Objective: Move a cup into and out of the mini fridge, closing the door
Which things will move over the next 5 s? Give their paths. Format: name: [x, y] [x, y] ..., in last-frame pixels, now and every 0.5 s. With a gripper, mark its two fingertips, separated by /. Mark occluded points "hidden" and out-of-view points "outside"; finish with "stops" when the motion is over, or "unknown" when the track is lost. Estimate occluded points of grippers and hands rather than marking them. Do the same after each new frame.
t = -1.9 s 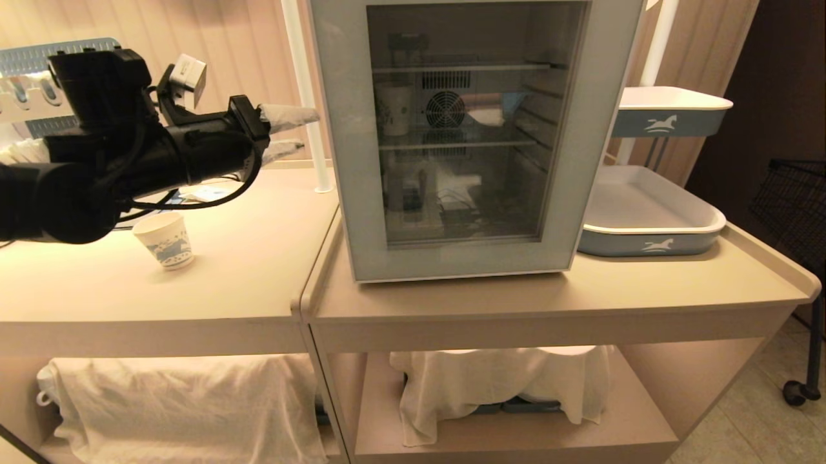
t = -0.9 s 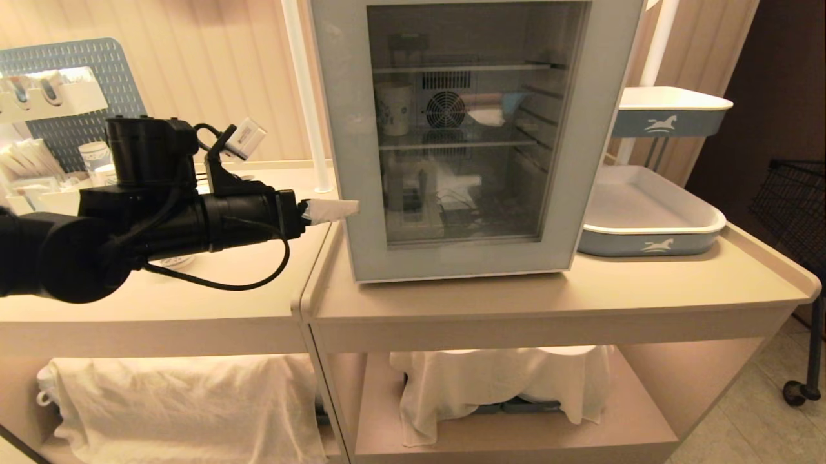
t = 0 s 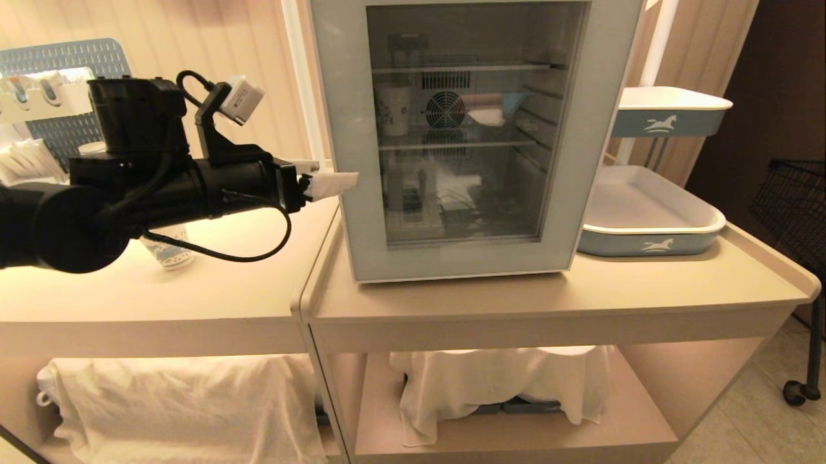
robot's left gripper: [312, 160]/[353, 175] [309, 141]/[352, 157] [325, 128]/[368, 140] [338, 119]/[382, 128] [342, 123]/[388, 133] [339, 128]/[387, 138] [334, 128]/[383, 139] [337, 134]/[387, 146] [335, 137]/[387, 150] [282, 142]/[337, 151] [262, 134]/[289, 138]

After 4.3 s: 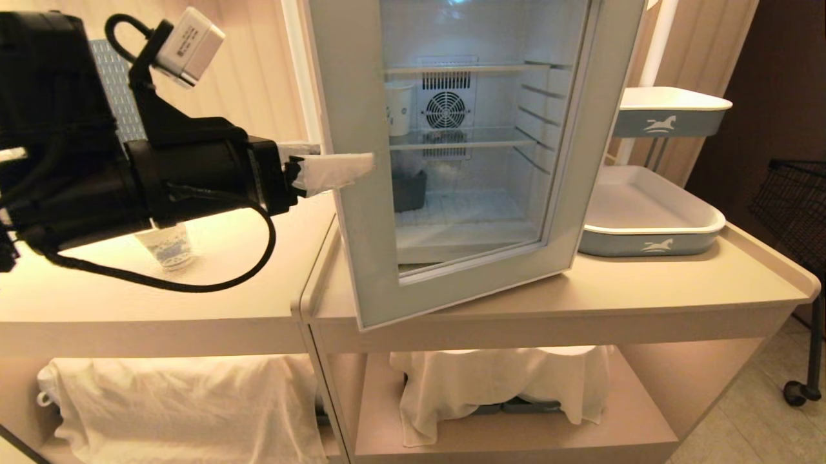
glass mini fridge door: [475, 139] [475, 139] [475, 139] [475, 140] [482, 145] [499, 161] [568, 192] [669, 204] hidden [718, 191] [717, 191]
robot's left gripper: [310, 142]/[364, 154] [260, 145]/[294, 149] [280, 136]/[282, 136] [315, 147]/[318, 148] [354, 143]/[356, 144] [383, 121]/[386, 121] [485, 115]/[489, 114] [651, 142]/[658, 141] outside [512, 177]/[516, 177] [176, 298]/[179, 299]

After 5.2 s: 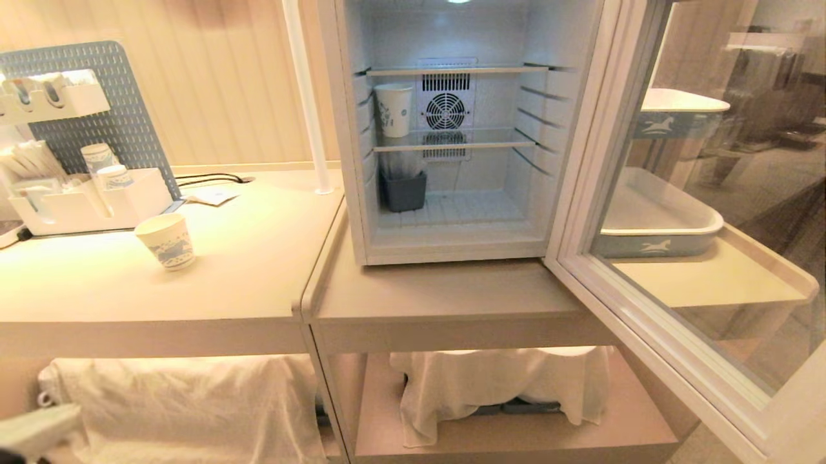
glass mini fridge door: [716, 191] [716, 191] [716, 191] [697, 178] [679, 167] [693, 165] [731, 162] [765, 156] [772, 153] [788, 163] [803, 193]
white paper cup with blue print: [165, 241] [165, 241] [165, 241] [180, 229] [194, 219] [210, 218] [247, 218] [292, 217] [336, 216] [380, 214] [427, 213]
robot's left gripper: [73, 408]/[77, 409] outside outside stops

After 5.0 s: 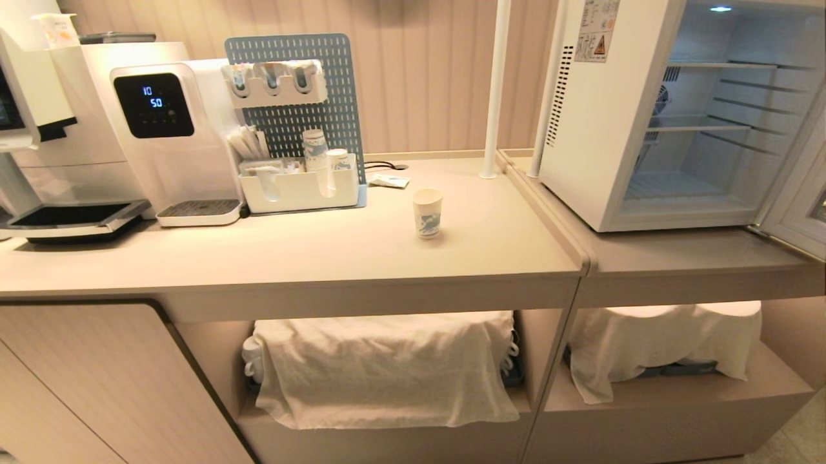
glass mini fridge door: [803, 193] [815, 217] hidden hidden hidden hidden hidden hidden hidden hidden hidden
white paper cup with blue print: [427, 213] [473, 212] [496, 218] [513, 227] [528, 252] stops
robot's right gripper: outside outside outside outside outside outside outside [648, 219]/[649, 220] [583, 300]/[585, 300] [548, 287]/[574, 288] [525, 270]/[561, 270]

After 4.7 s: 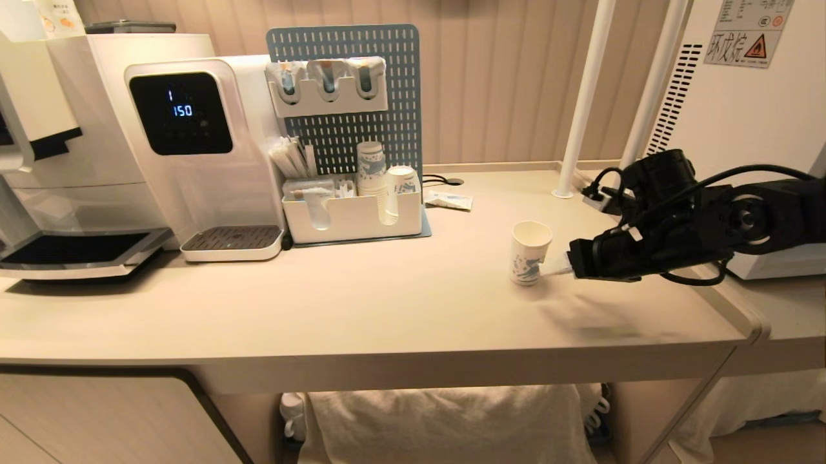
robot's right gripper: [536, 275]/[568, 275] [517, 271]/[556, 269] [500, 257]/[540, 248] [496, 258]/[536, 245] [501, 251]/[527, 243] [508, 244]/[524, 238] [566, 234]/[588, 230] [712, 300]/[744, 293] outside outside outside

